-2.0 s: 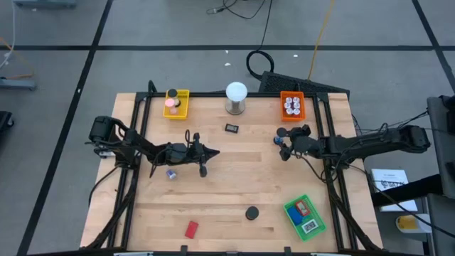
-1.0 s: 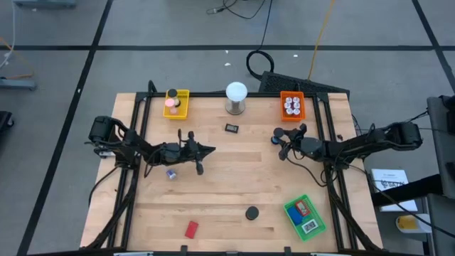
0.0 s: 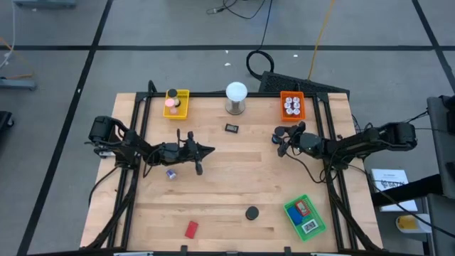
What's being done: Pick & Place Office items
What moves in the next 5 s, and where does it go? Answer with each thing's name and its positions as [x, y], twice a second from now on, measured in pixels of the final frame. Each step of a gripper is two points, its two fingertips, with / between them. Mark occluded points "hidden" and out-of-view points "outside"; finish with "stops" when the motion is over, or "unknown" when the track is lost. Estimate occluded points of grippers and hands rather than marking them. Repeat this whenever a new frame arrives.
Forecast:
blue bottle with dark cap: [278, 136] [272, 134] [235, 145] [215, 150] [215, 150] [215, 150] [215, 150] [215, 150] [215, 150] hidden hidden
robot's left gripper: [215, 149]/[215, 149] [210, 145]/[210, 145] [201, 140]/[202, 140] [201, 140]/[202, 140] [201, 139]/[201, 139] [201, 139]/[201, 139] [202, 137]/[202, 139] [208, 136]/[213, 144] [212, 138]/[221, 153] stops
robot's right gripper: [272, 134]/[278, 128] [268, 133]/[271, 127] [227, 145]/[229, 138] [209, 151]/[210, 144] [209, 153]/[210, 143] [210, 150]/[212, 137] [245, 141]/[245, 138] [261, 138]/[261, 138] stops

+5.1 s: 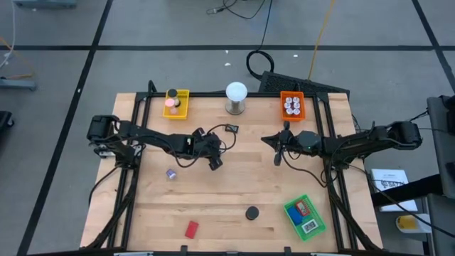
robot's left gripper: [216, 142]/[221, 150] [199, 110]/[206, 116] [178, 90]/[186, 93] [175, 92]/[183, 94] [177, 94]/[185, 96] [175, 93]/[183, 96] [175, 96]/[183, 98] [176, 96]/[184, 98] [177, 96]/[185, 99] [177, 96]/[187, 100] [176, 94]/[185, 97]

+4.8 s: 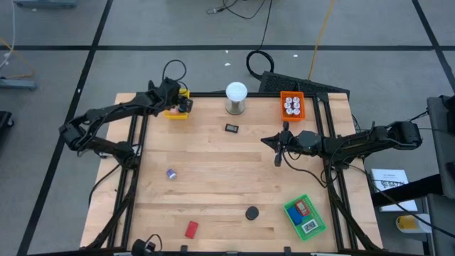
small black rectangular box: [232, 128] [232, 128] [232, 128] [232, 128] [231, 127] [231, 127] [227, 128] hidden hidden hidden [214, 109]
robot's left gripper: [177, 95]/[186, 98] [191, 102]/[193, 104] [206, 134]/[207, 135] [223, 128]/[224, 133] [227, 119]/[230, 131] [226, 125]/[227, 134] [227, 132]/[228, 141] [223, 123]/[230, 132] [221, 119]/[232, 125] [219, 121]/[230, 127] [218, 119]/[223, 124]

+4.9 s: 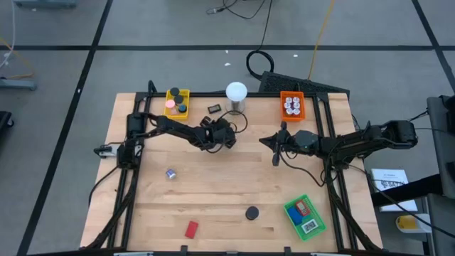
small black rectangular box: [214, 109] [214, 109] [214, 109] [215, 109] [217, 114] [230, 136] [251, 158] [253, 160] [255, 163] [256, 164] [254, 167]
robot's left gripper: [220, 123]/[227, 128] [211, 110]/[216, 115] [208, 104]/[214, 113] [210, 107]/[214, 114] [209, 115]/[211, 120] [225, 134]/[226, 140] [250, 157]/[250, 163] [248, 155]/[249, 166] [240, 166]/[240, 170] stops
robot's right gripper: [259, 140]/[259, 140] [259, 141]/[259, 141] [259, 141]/[259, 141] [259, 141]/[259, 141] [259, 141]/[259, 141] [259, 144]/[259, 144] [263, 152]/[263, 152] [267, 158]/[267, 158] [261, 164]/[263, 156] [261, 169]/[262, 158] [257, 170]/[258, 164]

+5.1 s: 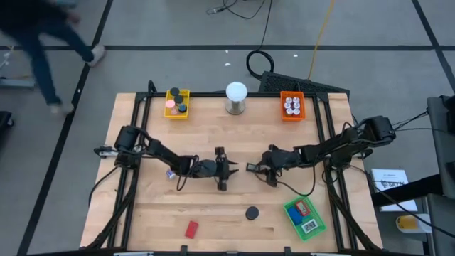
small black rectangular box: [253, 168] [247, 178] [249, 174] [250, 169] [252, 164] [253, 165] [255, 166] [270, 179] [301, 209] [309, 221] [310, 224]
robot's left gripper: [238, 164]/[239, 169] [245, 174]/[244, 186] [245, 180]/[245, 183] [247, 177]/[247, 180] [249, 165]/[249, 167] [249, 165]/[250, 167] [250, 166]/[250, 168] [246, 161]/[247, 172] [243, 166]/[243, 175] stops
robot's right gripper: [256, 172]/[257, 166] [251, 181]/[251, 176] [252, 186]/[250, 180] [256, 169]/[258, 157] [253, 173]/[256, 159] [248, 171]/[250, 159] [249, 169]/[250, 163] [264, 176]/[265, 169] [301, 216]/[300, 208] [311, 227]/[309, 218] [315, 229]/[314, 218]

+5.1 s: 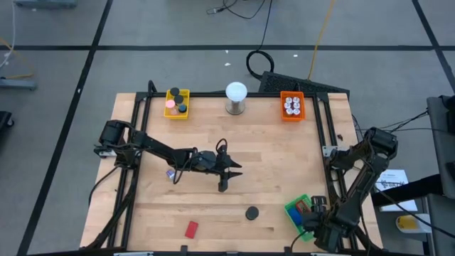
small purple and white bottle: [171, 174] [171, 174] hidden hidden hidden hidden [199, 186] [228, 176] [237, 177] stops
robot's left gripper: [242, 167]/[242, 173] [238, 169]/[239, 172] [209, 169]/[209, 169] [175, 171]/[176, 181] [171, 164]/[170, 182] [171, 173]/[170, 183] [204, 180]/[203, 187] [229, 175]/[227, 180] [238, 175]/[236, 180] [238, 175]/[236, 180] [236, 167]/[232, 177]
robot's right gripper: [316, 230]/[315, 218] [298, 213]/[297, 211] [267, 189]/[267, 189] [265, 185]/[265, 185] [264, 185]/[264, 185] [264, 185]/[264, 185] [264, 184]/[264, 184] [251, 179]/[250, 169] [241, 182]/[237, 171] [236, 182]/[233, 175] [243, 177]/[241, 171]

